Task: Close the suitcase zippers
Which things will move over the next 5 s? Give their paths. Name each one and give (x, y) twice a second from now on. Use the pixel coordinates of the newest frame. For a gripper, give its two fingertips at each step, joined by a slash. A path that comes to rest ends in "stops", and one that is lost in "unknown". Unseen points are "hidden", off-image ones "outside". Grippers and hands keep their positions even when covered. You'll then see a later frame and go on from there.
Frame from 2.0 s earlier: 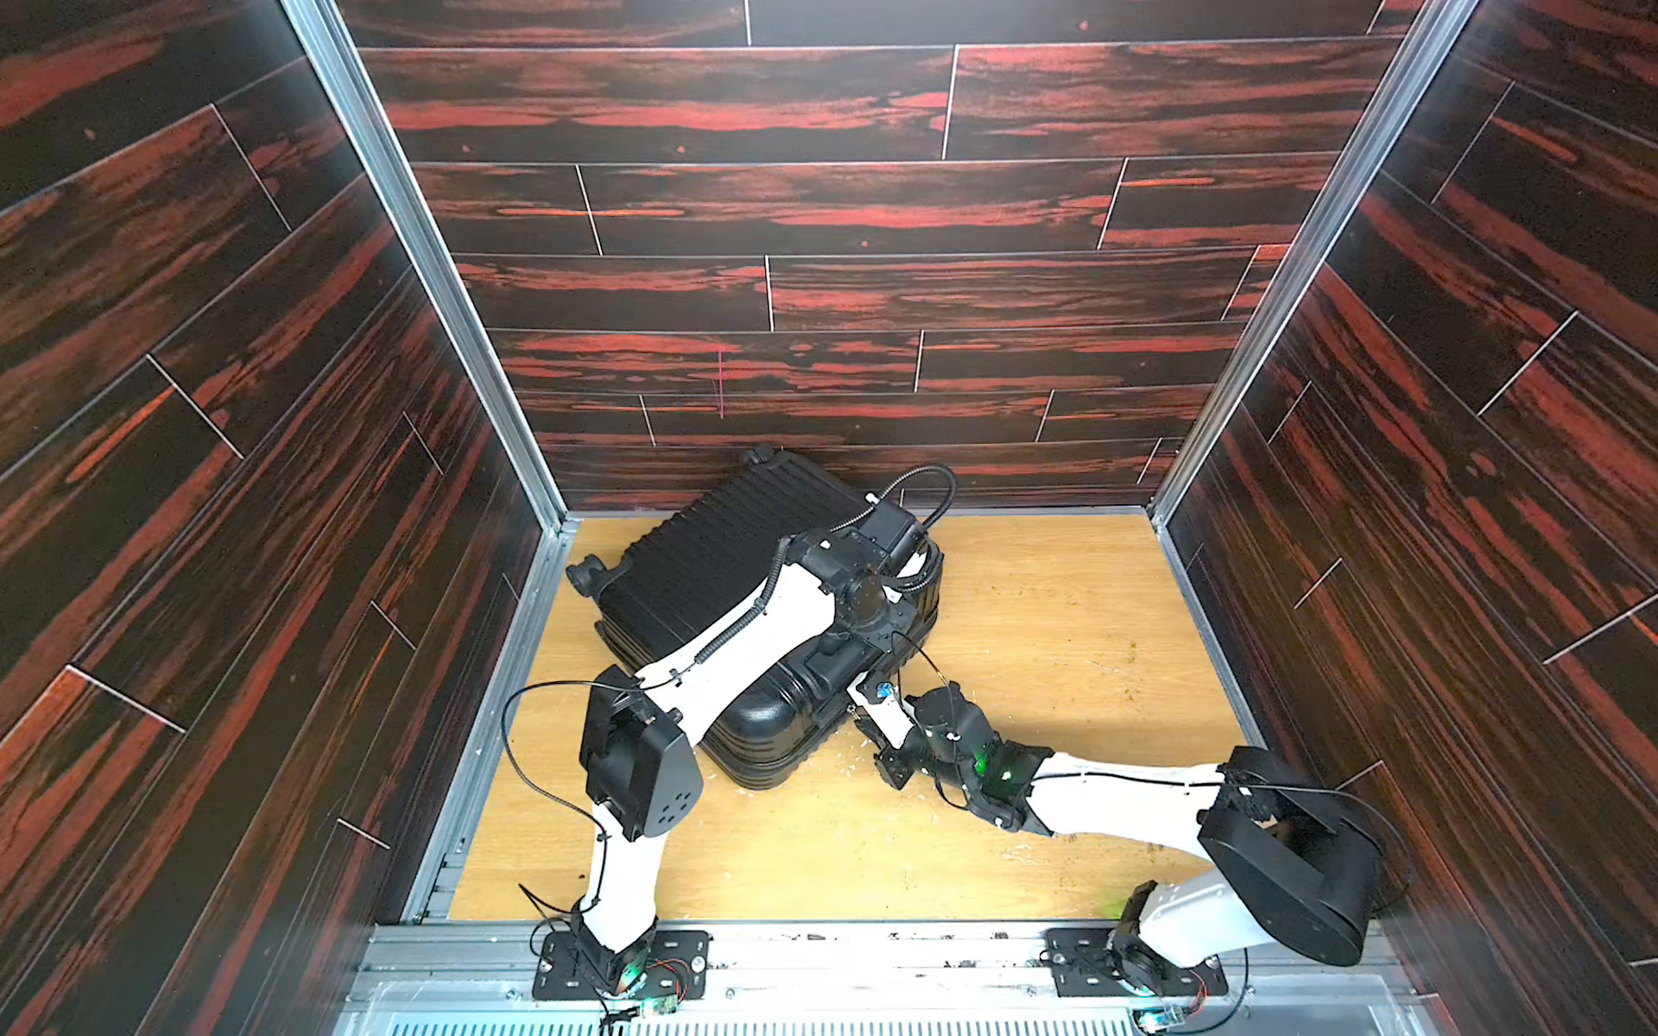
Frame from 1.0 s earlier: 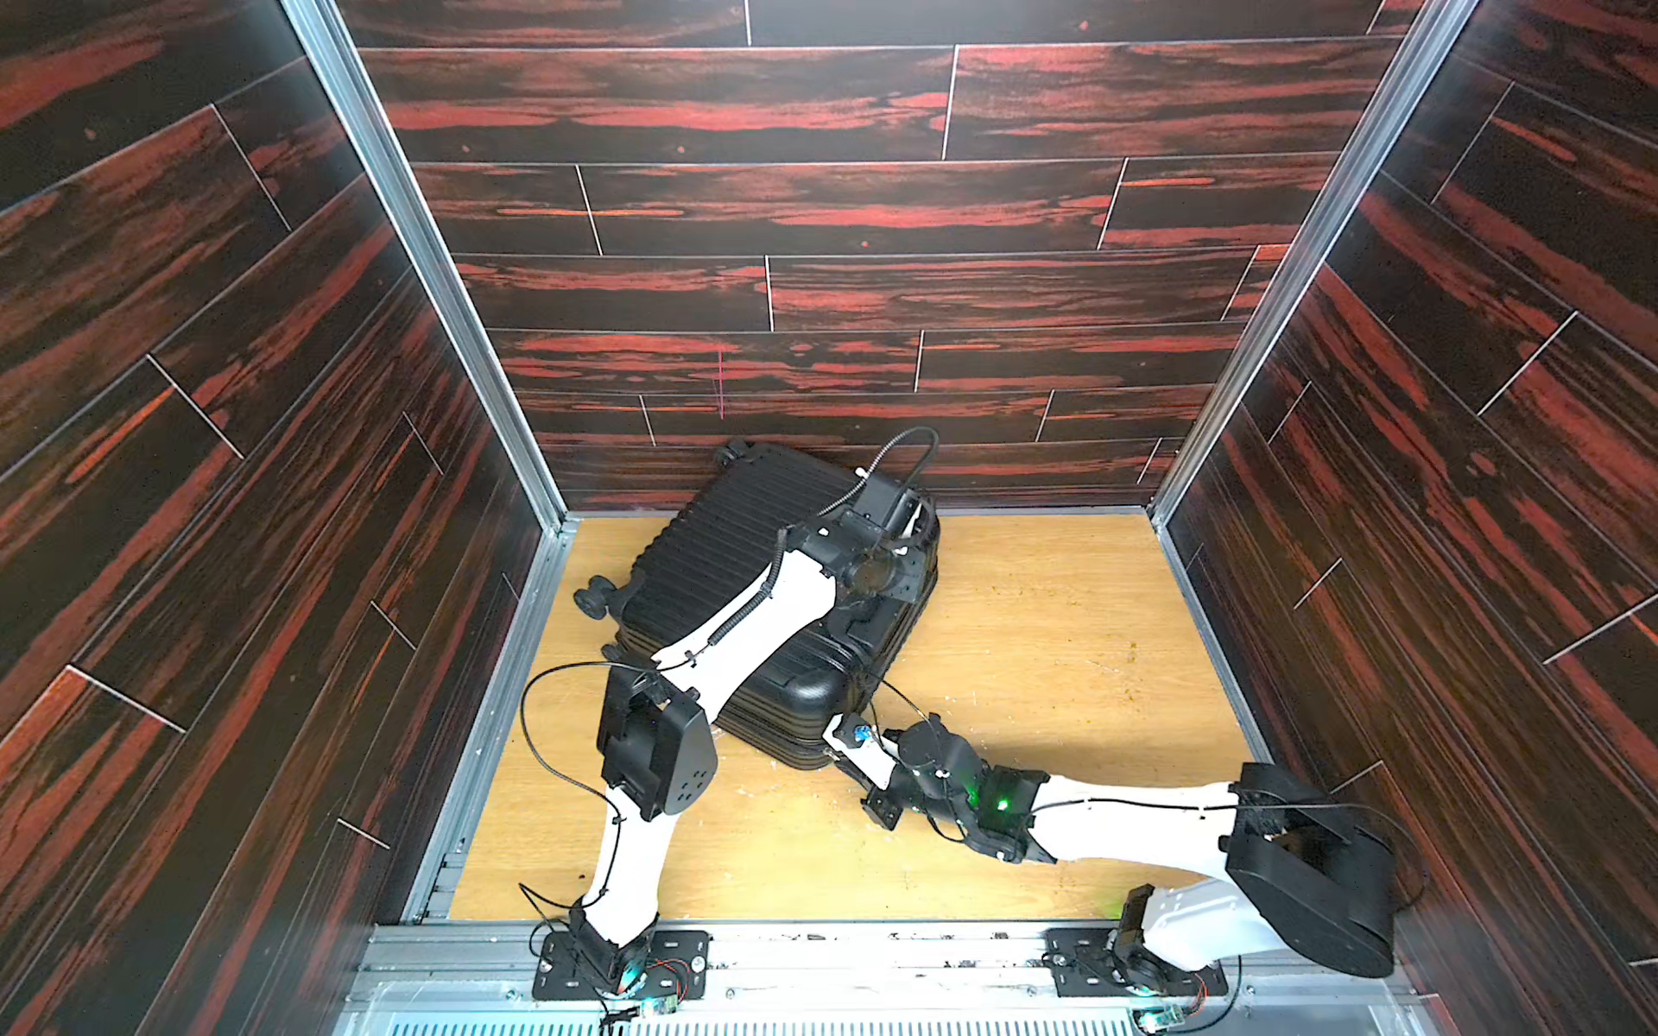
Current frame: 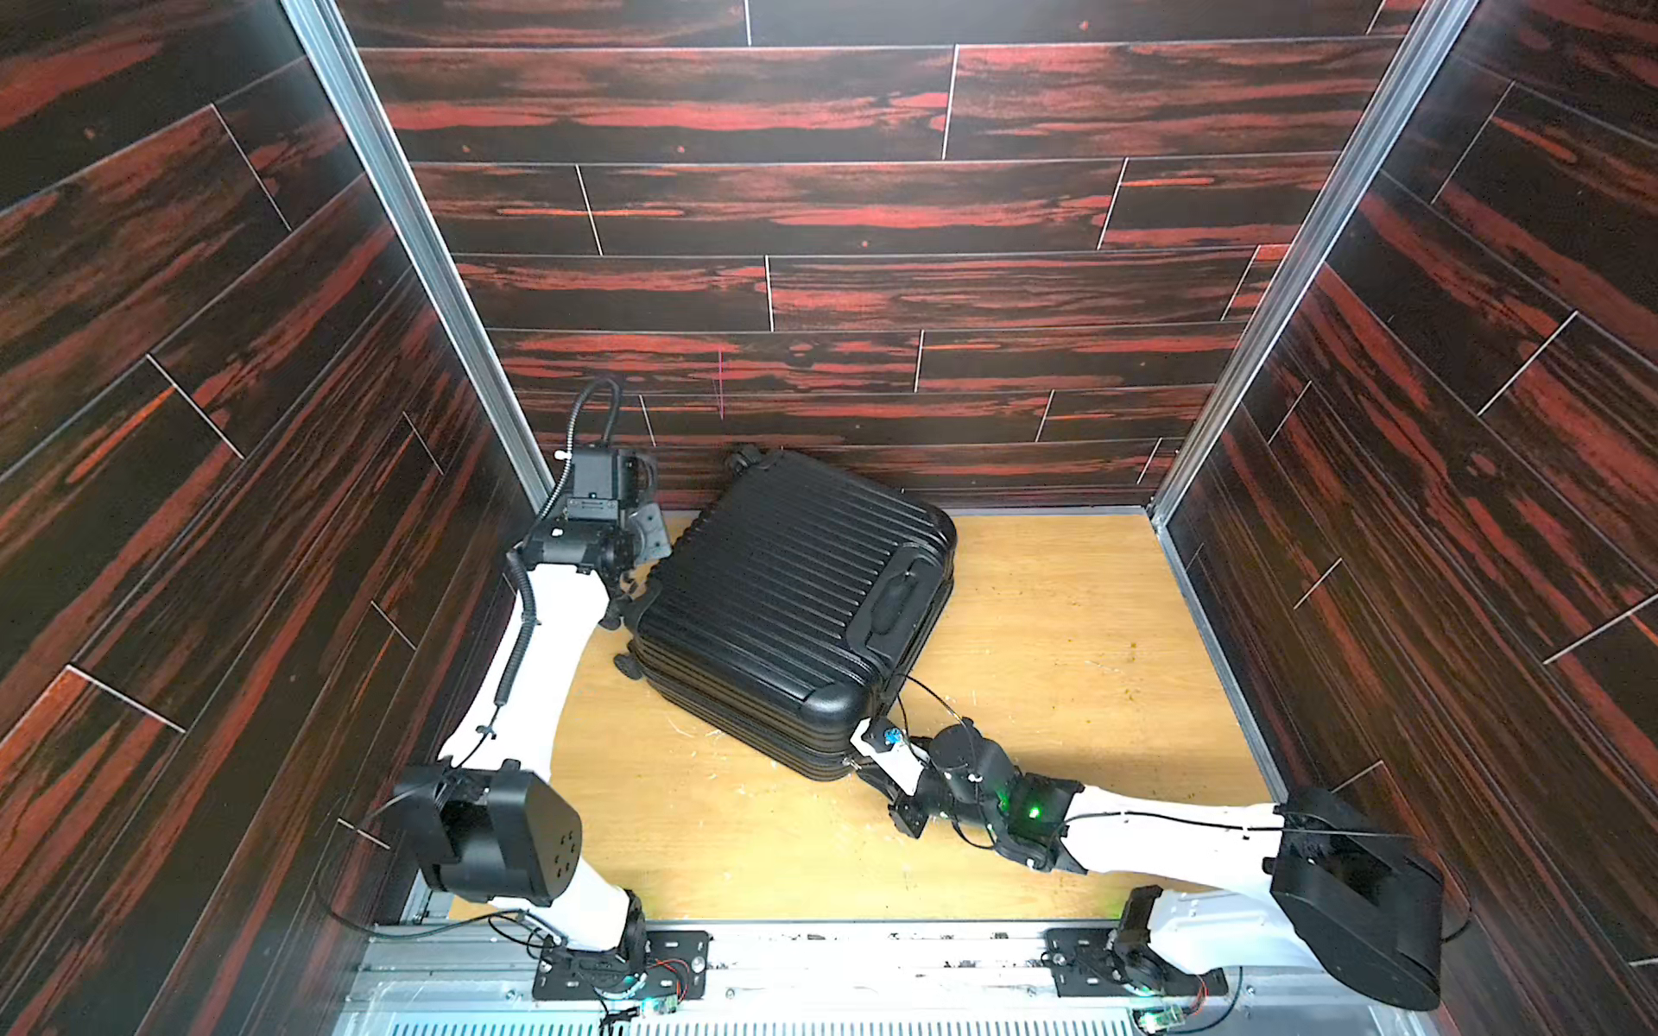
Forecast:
metal zipper pull: (850, 759) (858, 756) (899, 723) (932, 696) (931, 693) (930, 692) (930, 692) (932, 695) (929, 700) (917, 709) (912, 712)
left gripper: (666, 541)/(648, 567) (655, 583)/(635, 603) (667, 619)/(653, 645) (691, 652)/(681, 682) (764, 675)/(742, 700) (833, 681)/(804, 701) (873, 674)/(841, 692) (890, 668)/(858, 687) (900, 664)/(868, 685) (888, 621)/(857, 647) (824, 601)/(799, 629)
right gripper: (852, 767)/(858, 761) (860, 764)/(865, 759) (902, 731)/(907, 726) (935, 704)/(940, 698) (933, 699)/(938, 693) (933, 697)/(938, 692) (933, 697)/(938, 692) (934, 701)/(939, 696) (932, 708)/(937, 703) (920, 716)/(925, 711) (915, 719)/(920, 714)

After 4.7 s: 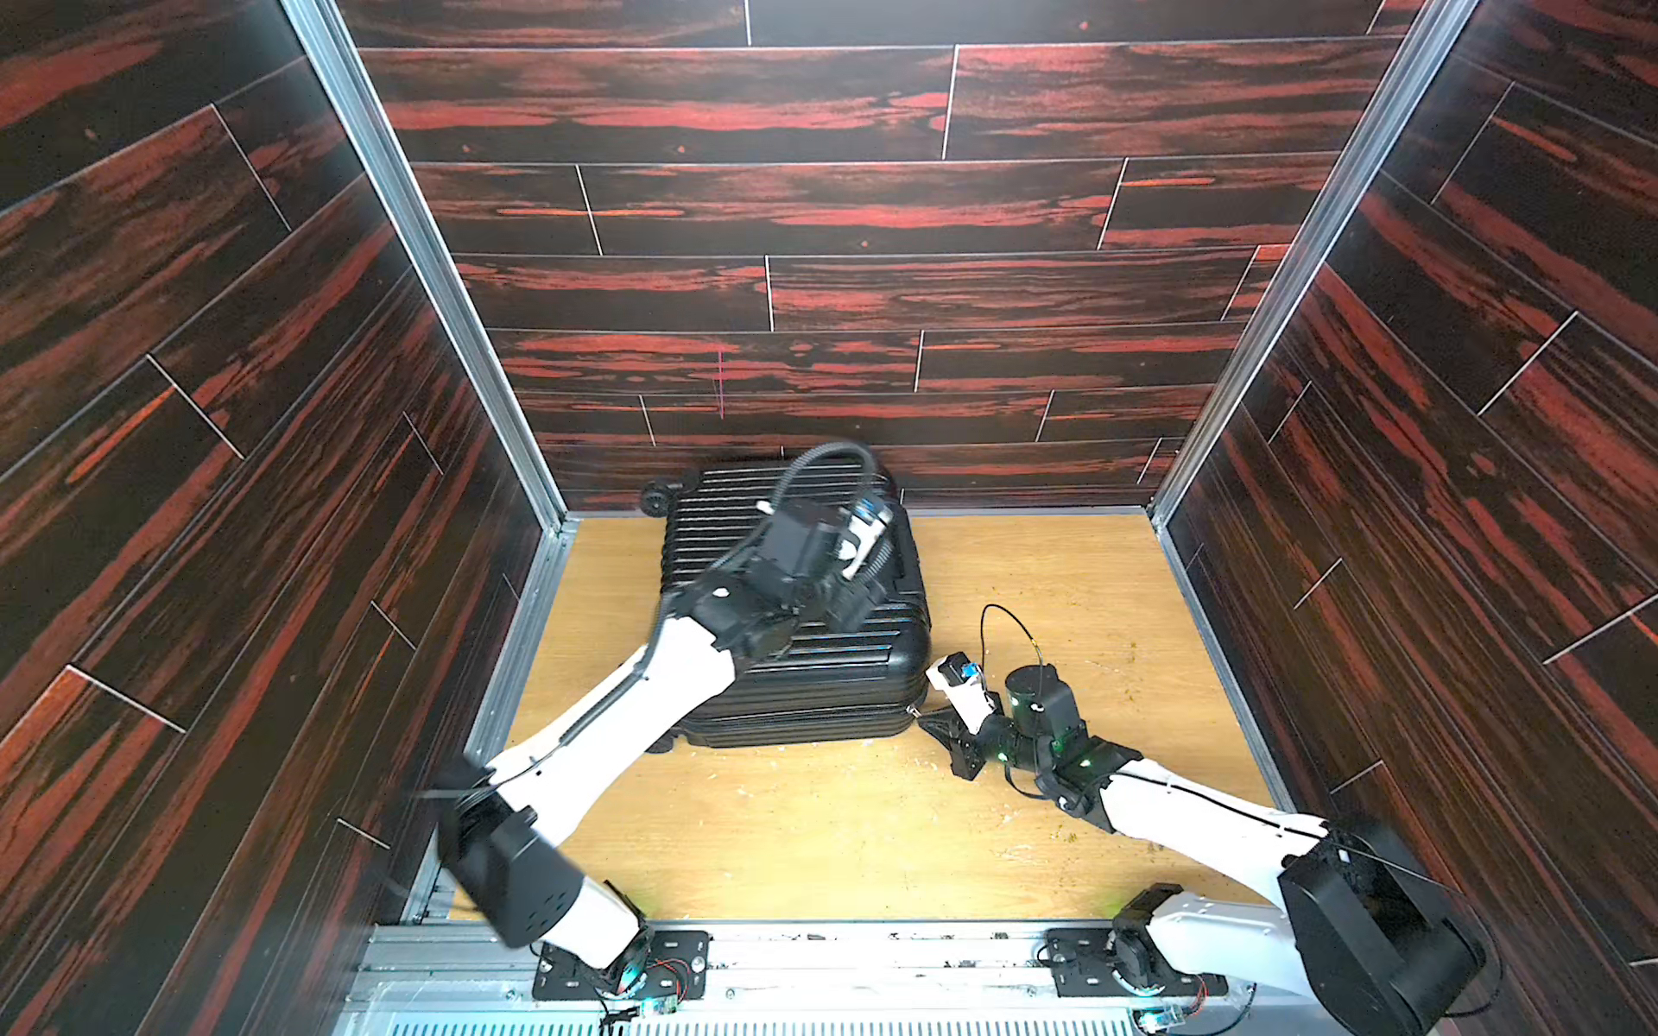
metal zipper pull: (912, 712) (912, 711) (912, 710) (928, 695) (956, 671) (961, 666) (961, 666) (957, 664) (951, 659) (935, 669) (911, 684)
left gripper: (881, 598)/(850, 627) (786, 603)/(766, 631) (691, 607)/(681, 635) (674, 627)/(667, 655) (710, 657)/(698, 685) (734, 704)/(715, 733) (742, 719)/(722, 747) (739, 720)/(719, 749) (749, 725)/(728, 754) (776, 724)/(755, 756) (805, 716)/(787, 753)
right gripper: (915, 720)/(920, 715) (915, 719)/(920, 714) (915, 718)/(920, 713) (930, 702)/(935, 697) (956, 676)/(961, 671) (961, 671)/(966, 666) (961, 671)/(966, 666) (957, 669)/(962, 664) (951, 665)/(956, 660) (938, 677)/(943, 671) (913, 692)/(919, 686)

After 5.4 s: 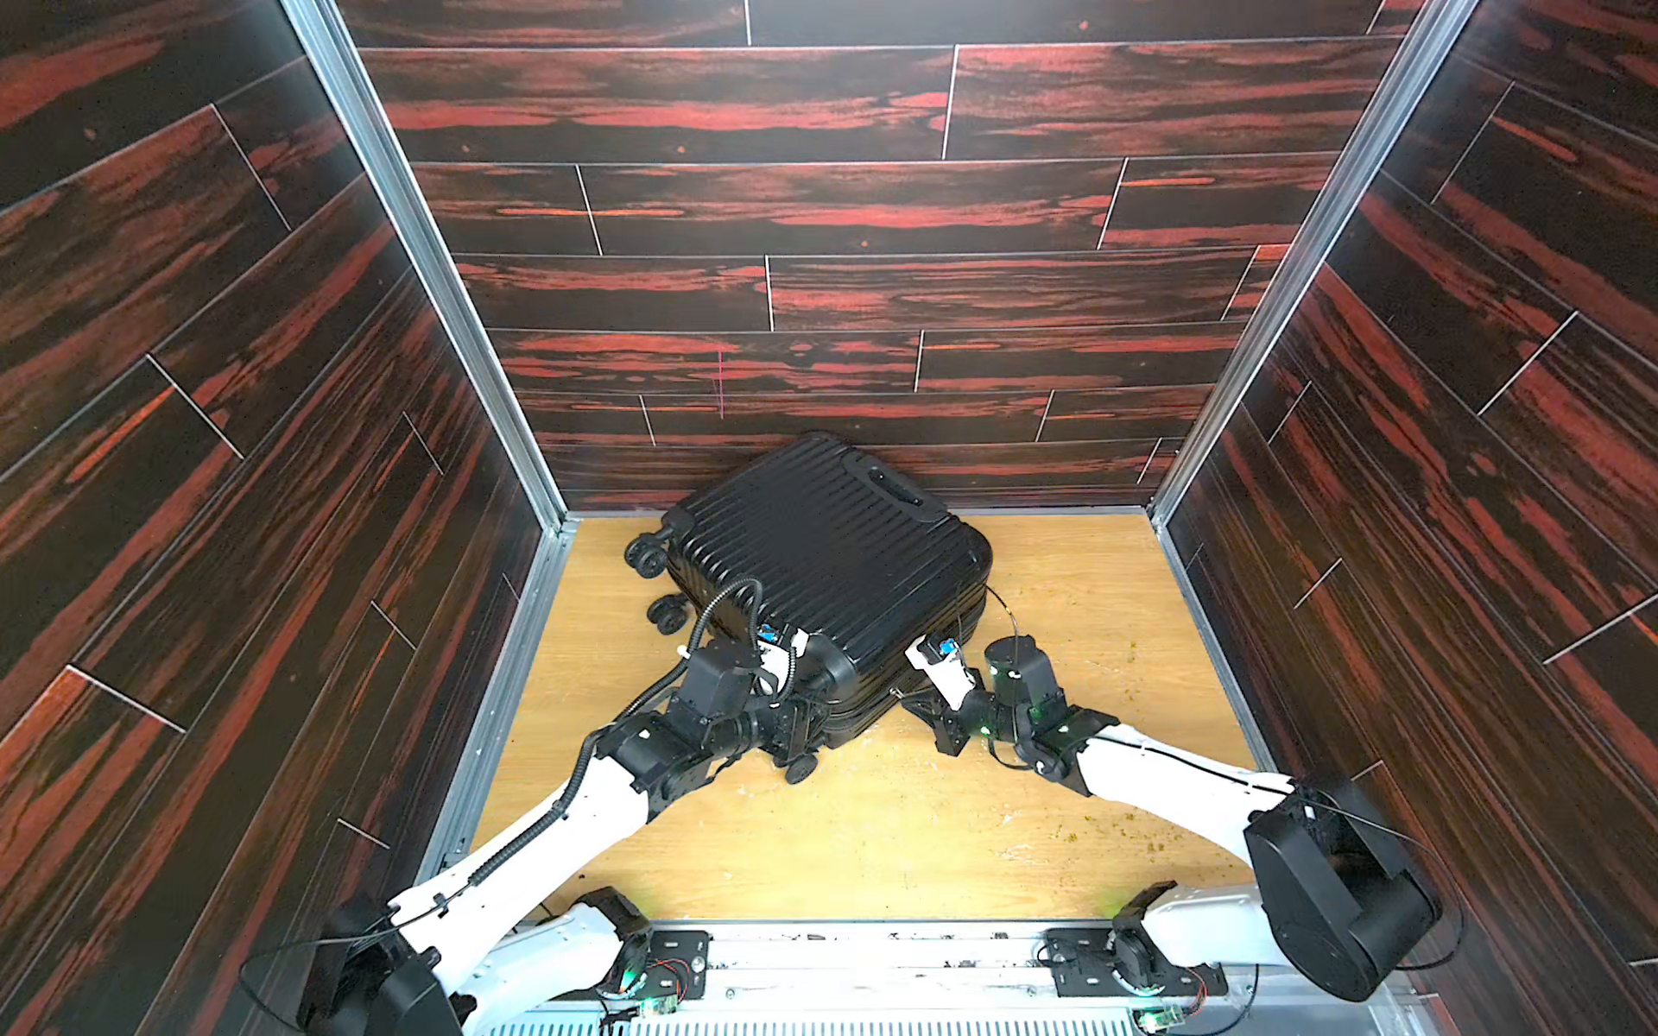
black ribbed suitcase: (826, 591) (829, 585) (837, 585) (842, 585) (846, 585) (847, 585) (841, 583) (832, 580) (793, 593) stops
metal zipper pull: (896, 694) (870, 712) (868, 715) (892, 720) (909, 723) (914, 723) (919, 716) (927, 704) (938, 681) stops
left gripper: (821, 712)/(806, 749) (842, 699)/(829, 738) (870, 694)/(858, 733) (874, 681)/(858, 718) (759, 635)/(750, 671) (702, 601)/(694, 638) (697, 599)/(686, 634) (692, 609)/(681, 642) (676, 692)/(671, 728) (671, 684)/(663, 723) (754, 642)/(733, 676)
right gripper: (899, 702)/(904, 697) (873, 720)/(878, 715) (865, 725)/(870, 720) (891, 731)/(896, 726) (911, 731)/(916, 726) (918, 730)/(923, 725) (924, 724)/(929, 718) (930, 712)/(935, 707) (940, 686)/(946, 681) stops

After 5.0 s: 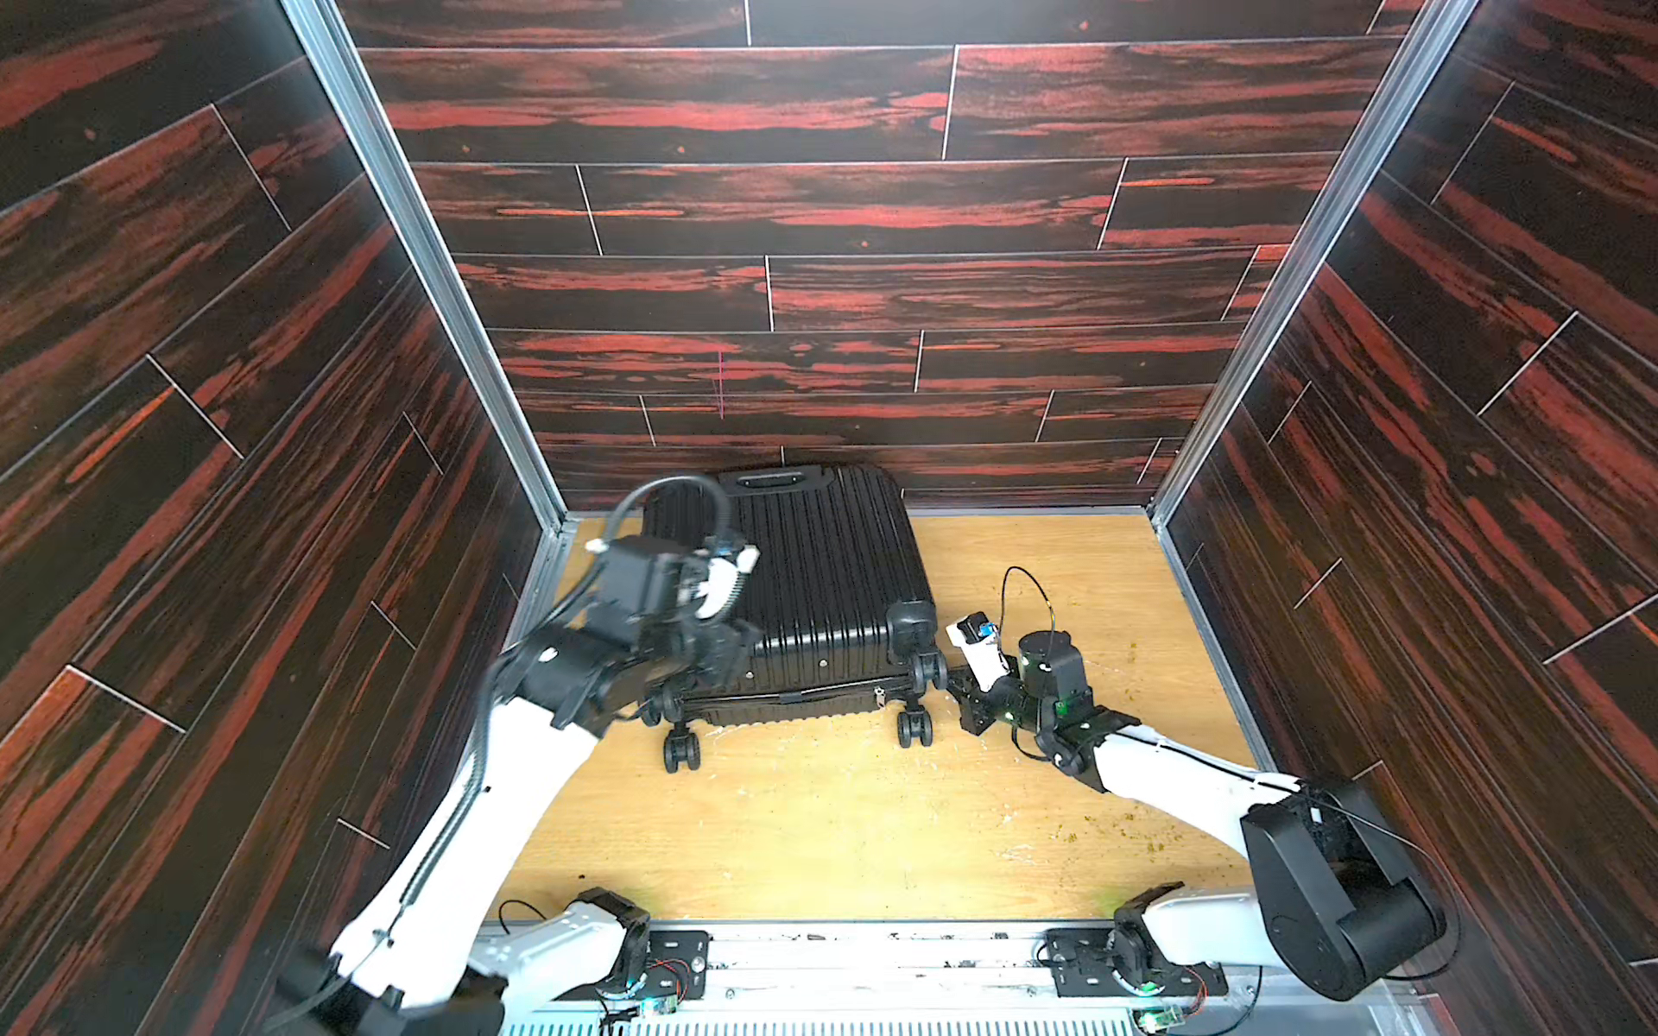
metal zipper pull: (935, 676) (935, 676) (935, 676) (933, 678) (933, 681) (928, 686) (927, 686) (923, 688) (916, 689) (908, 689) (900, 687)
left gripper: (754, 642)/(733, 676) (817, 646)/(791, 672) (879, 650)/(849, 668) (893, 645)/(862, 663) (911, 640)/(880, 661) (922, 637)/(890, 658) stops
right gripper: (938, 681)/(943, 676) (938, 681)/(943, 676) (938, 681)/(943, 676) (935, 684)/(941, 678) (935, 686)/(940, 681) (930, 691)/(936, 686) (930, 692)/(935, 686) (926, 694)/(931, 688) (921, 696)/(926, 691) (913, 697)/(919, 692) (905, 697)/(910, 692)

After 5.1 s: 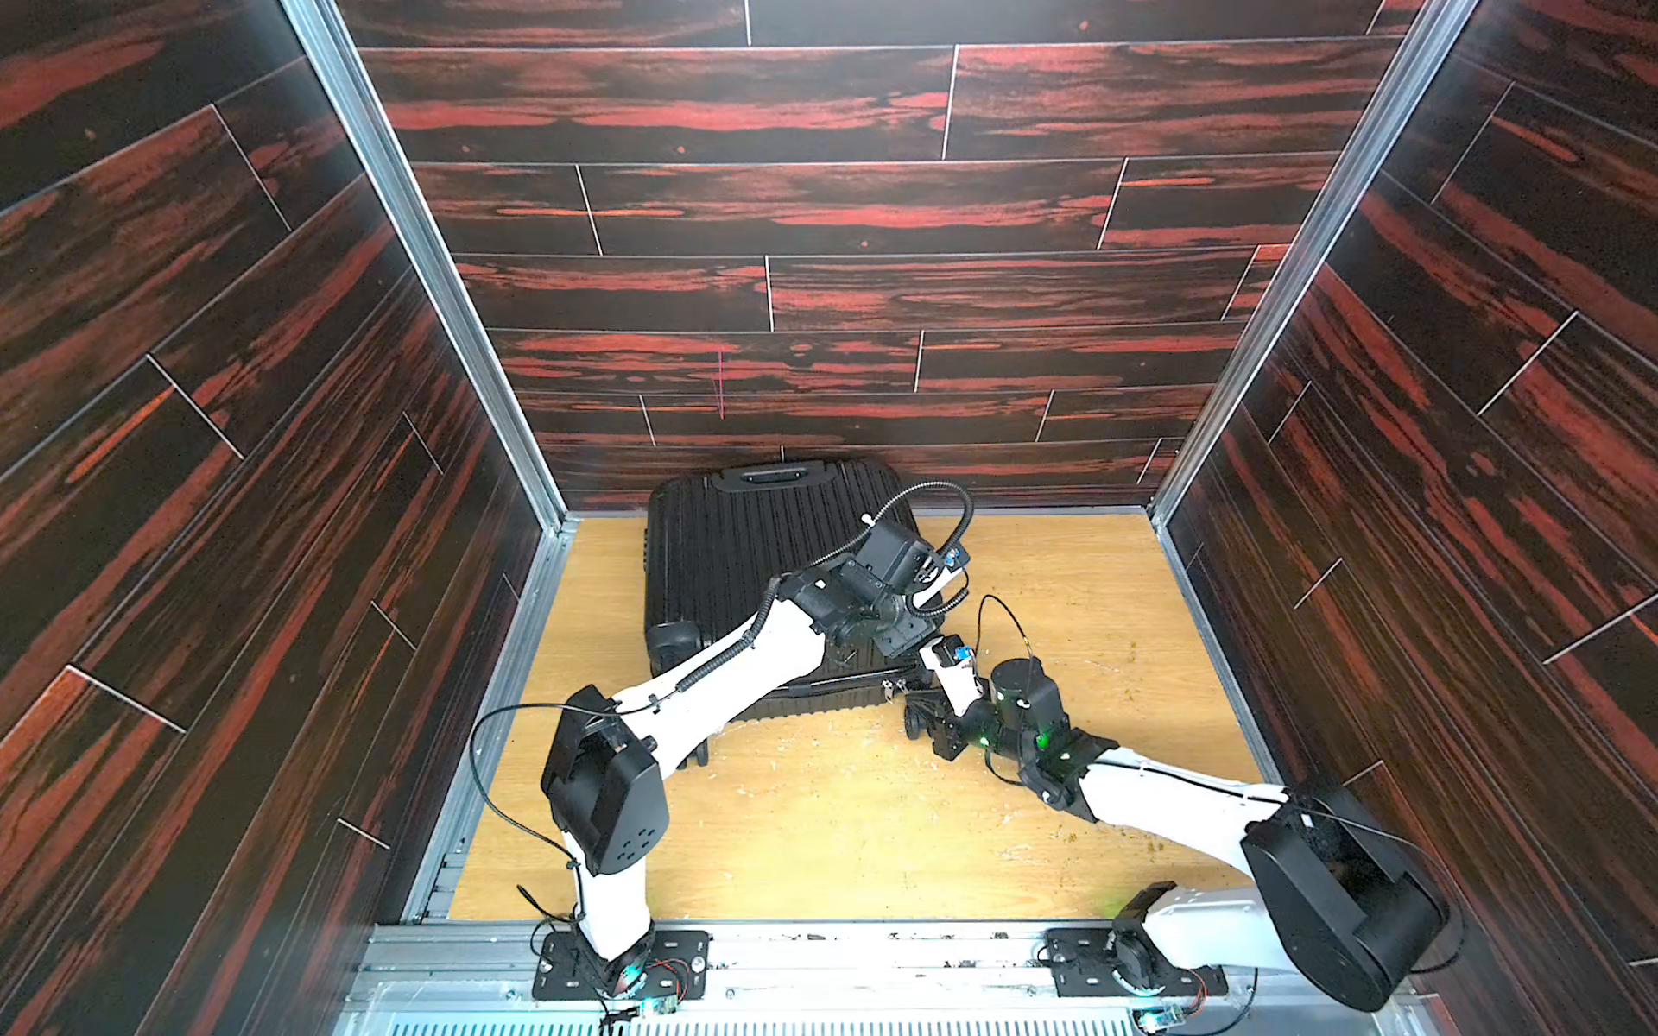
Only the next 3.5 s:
left gripper: (930, 632)/(899, 655) (927, 616)/(896, 642) (912, 575)/(886, 601) (750, 541)/(741, 576) (627, 585)/(625, 623) (626, 647)/(615, 669) (635, 641)/(643, 675) (637, 638)/(658, 670)
right gripper: (904, 697)/(909, 692) (901, 697)/(909, 692) (920, 707)/(933, 697) (971, 684)/(991, 677) (1038, 652)/(1056, 650) (1080, 649)/(1102, 647) (1080, 638)/(1105, 647) (1071, 635)/(1102, 651)

